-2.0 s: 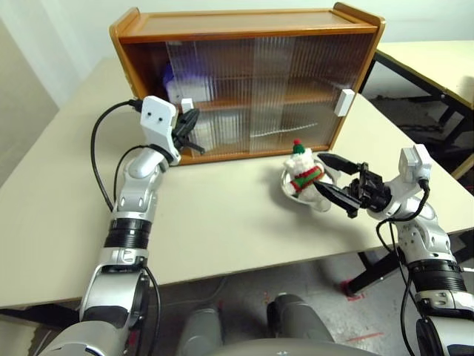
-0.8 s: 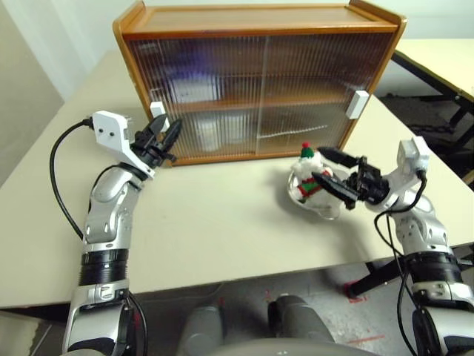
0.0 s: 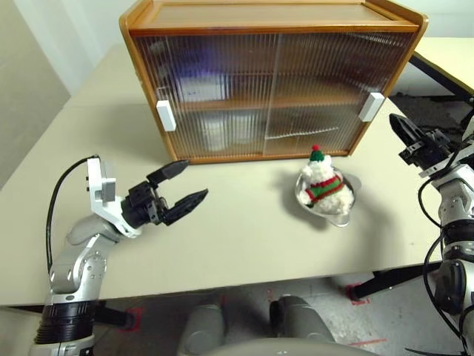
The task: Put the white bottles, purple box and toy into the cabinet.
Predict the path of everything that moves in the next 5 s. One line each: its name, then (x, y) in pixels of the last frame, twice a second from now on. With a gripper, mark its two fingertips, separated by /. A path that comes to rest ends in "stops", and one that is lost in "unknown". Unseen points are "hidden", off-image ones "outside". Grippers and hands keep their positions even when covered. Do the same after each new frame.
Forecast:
ribbed glass sliding door: (213, 98) (212, 98) (212, 98) (211, 98) (217, 97) (227, 95) stops
scratched ribbed glass sliding door: (325, 95) (317, 95) (302, 95) (254, 96) (231, 96) (238, 94) stops
white plush toy with sweater: (324, 185) (324, 185) (324, 185) (323, 185) (329, 187) (337, 190) (337, 190) (339, 183) (343, 169) (347, 147) (347, 104)
metal bowl with handles: (326, 194) (326, 194) (326, 194) (325, 194) (330, 195) (338, 198) stops
left gripper: (190, 161)/(208, 190) (195, 167)/(210, 197) (195, 170)/(210, 200) (196, 170)/(211, 201) (195, 171)/(211, 202) (195, 170)/(211, 201) (198, 168)/(213, 199) (199, 167)/(214, 198) (200, 166)/(215, 198) stops
right gripper: (390, 115)/(393, 113) (377, 109)/(381, 107) (354, 108)/(357, 105) (310, 103)/(313, 99) (306, 104)/(311, 98) (338, 121)/(349, 111) (339, 168)/(353, 157) (344, 178)/(356, 168) (349, 162)/(357, 157) (355, 140)/(359, 138) (356, 99)/(360, 96)

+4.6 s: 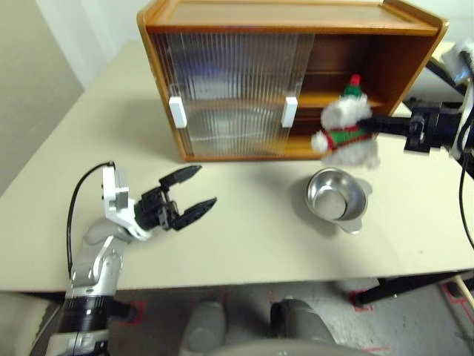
ribbed glass sliding door: (225, 96) (227, 95) (229, 95) (231, 95) (237, 95) (232, 96) (227, 96) stops
scratched ribbed glass sliding door: (235, 96) (237, 95) (239, 95) (241, 95) (246, 95) (241, 96) (236, 96) stops
white plush toy with sweater: (347, 130) (347, 100) (346, 70) (344, 73) (348, 76) (340, 75) stops
metal bowl with handles: (337, 197) (338, 198) (340, 198) (342, 199) (345, 202) (341, 198) (337, 196) (334, 184) (330, 163) (328, 143) (319, 134)
right gripper: (357, 124)/(361, 121) (356, 95)/(359, 92) (354, 66)/(358, 63) (360, 68)/(369, 65) (385, 130)/(390, 126) (370, 173)/(377, 173) (359, 177)/(367, 188) (356, 165)/(364, 178) (356, 146)/(360, 152) (354, 131)/(357, 135) (344, 127)/(346, 132)

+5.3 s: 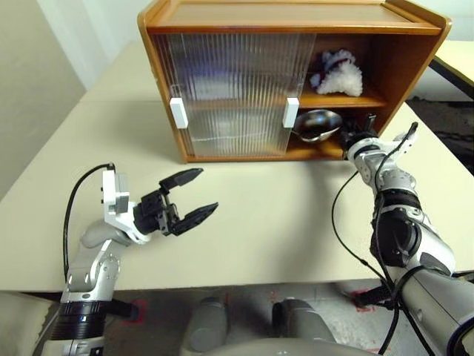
ribbed glass sliding door: (227, 96) (227, 97) (225, 97) (229, 97) (226, 97) (229, 97) (234, 96) (236, 96) (238, 96) (230, 96) (229, 96)
scratched ribbed glass sliding door: (236, 96) (238, 97) (235, 97) (238, 97) (236, 97) (239, 97) (247, 96) (265, 96) (287, 96) (308, 95) (325, 95)
metal bowl with handles: (317, 126) (324, 130) (322, 131) (325, 131) (323, 131) (326, 131) (330, 132) (330, 132) (330, 131) (322, 129) (324, 130)
left gripper: (204, 169)/(218, 202) (204, 168)/(219, 202) (206, 168)/(221, 203) (207, 169)/(222, 203) (207, 169)/(222, 204) (206, 171)/(222, 205) (205, 172)/(221, 206) (208, 171)/(224, 206) (209, 171)/(224, 205) (211, 168)/(226, 203) (213, 168)/(228, 202)
right gripper: (341, 121)/(342, 125) (345, 127)/(346, 134) (346, 127)/(342, 138) (351, 130)/(347, 144) (316, 147)/(317, 153) (278, 133)/(282, 132) (278, 117)/(282, 117) (294, 115)/(298, 114) (318, 115)/(322, 113) (339, 113)/(343, 112) (356, 113)/(361, 112)

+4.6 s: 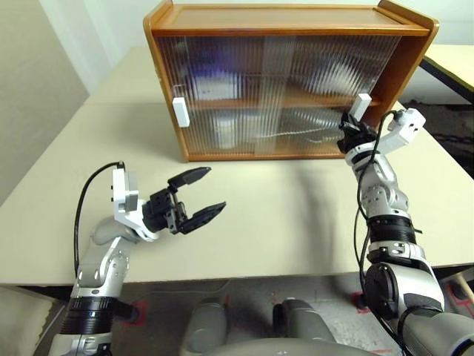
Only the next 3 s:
ribbed glass sliding door: (227, 96) (229, 96) (230, 96) (243, 93) (243, 92) (248, 91) (248, 91)
scratched ribbed glass sliding door: (312, 95) (329, 95) (340, 96) (355, 96) (356, 95) (361, 96) (360, 96)
white plush toy with sweater: (333, 75) (338, 75) (343, 76) (358, 75) (359, 74) (364, 76) (364, 76)
metal bowl with handles: (321, 129) (324, 130) (327, 131) (340, 132) (340, 132) (344, 133) (344, 133)
left gripper: (211, 168)/(227, 202) (213, 168)/(228, 202) (208, 170)/(224, 201) (150, 171)/(175, 185) (101, 170)/(134, 166) (107, 155)/(139, 154) (108, 154)/(140, 154)
right gripper: (343, 113)/(347, 112) (359, 113)/(364, 112) (343, 122)/(359, 125) (367, 156)/(390, 157) (413, 160)/(433, 166) (420, 155)/(440, 161) (420, 157)/(441, 162)

